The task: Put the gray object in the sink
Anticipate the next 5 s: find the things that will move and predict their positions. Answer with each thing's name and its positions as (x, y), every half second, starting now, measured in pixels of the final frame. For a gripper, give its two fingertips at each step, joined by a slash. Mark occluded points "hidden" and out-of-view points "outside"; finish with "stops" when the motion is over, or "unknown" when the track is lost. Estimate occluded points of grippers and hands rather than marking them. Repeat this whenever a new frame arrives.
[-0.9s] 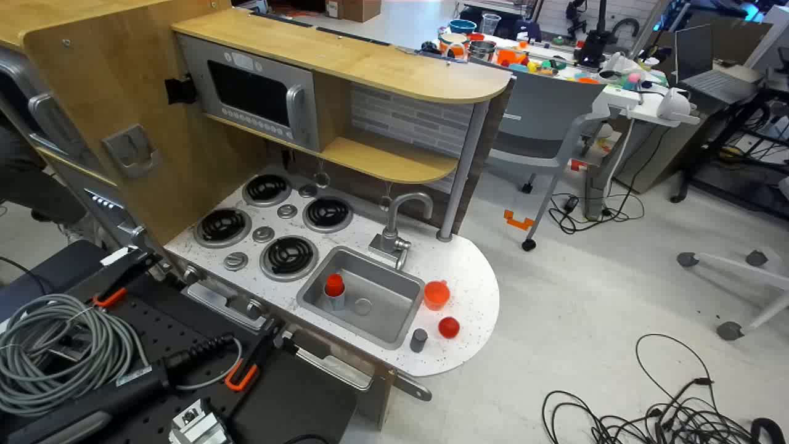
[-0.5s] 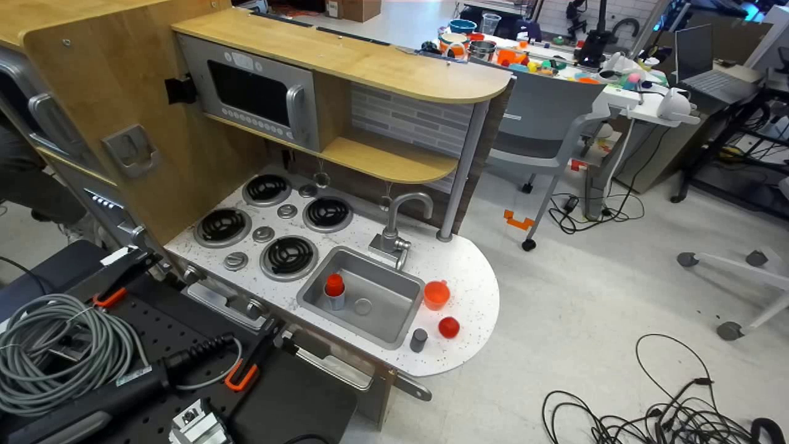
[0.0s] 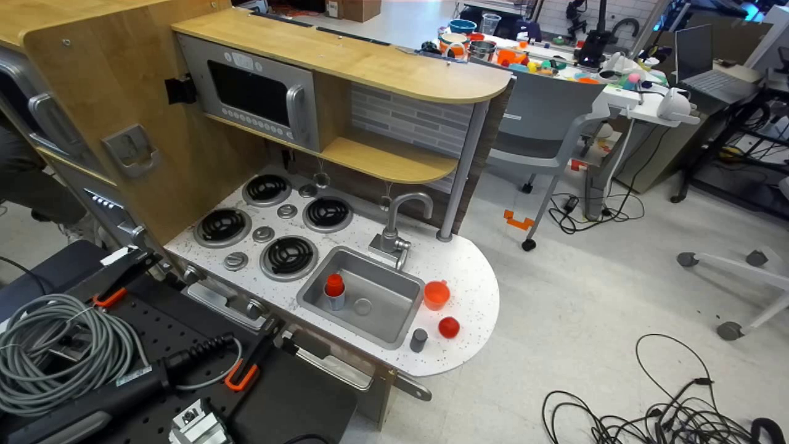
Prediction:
gripper: outside outside outside (59, 1)/outside (208, 118)/(135, 96) (298, 225)/(240, 208) (327, 259)/(274, 242) (366, 275)/(316, 255) (423, 302)/(372, 276) (448, 336)/(400, 308) (445, 359)/(400, 331)

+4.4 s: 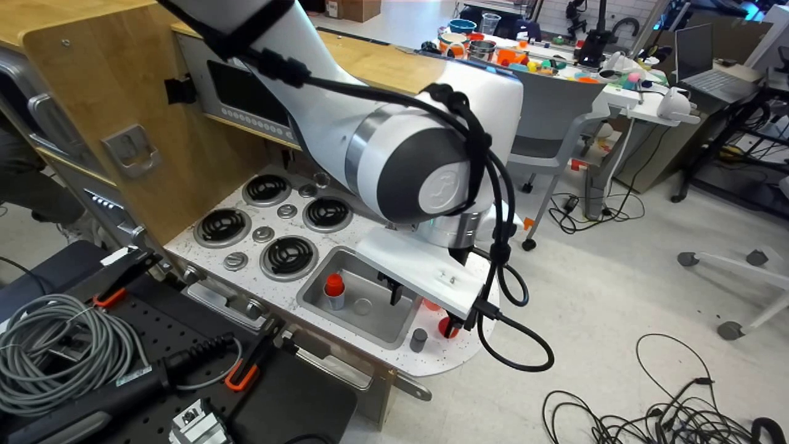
small gray cylinder: (418, 340) (418, 340) (418, 340) (418, 340) (418, 340) (417, 339) (414, 332) (398, 318) (383, 306) (381, 313) (382, 316)
gripper: (447, 332)/(398, 303) (445, 356)/(399, 328) (446, 365)/(403, 338) (433, 365)/(392, 341) (436, 359)/(396, 340) (427, 346)/(402, 335) (422, 339)/(409, 333) (405, 318)/(393, 313) (391, 309)/(379, 304) (388, 316)/(377, 312) (390, 319)/(376, 314)

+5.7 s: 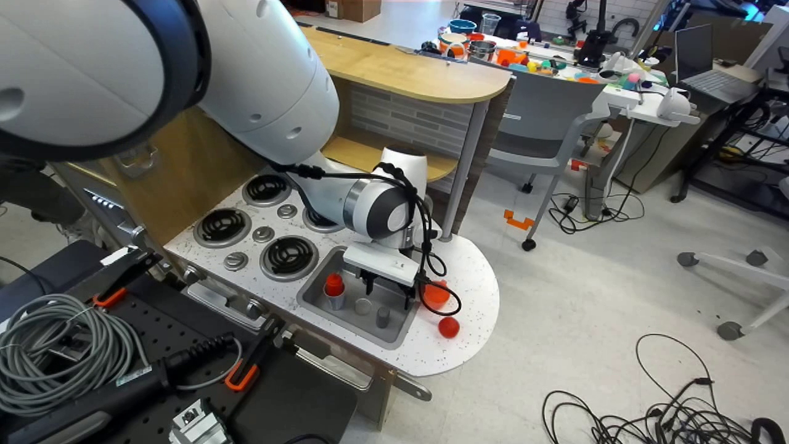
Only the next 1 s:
gripper: (407, 306)/(372, 293) (414, 309)/(379, 287) (419, 300)/(380, 269)

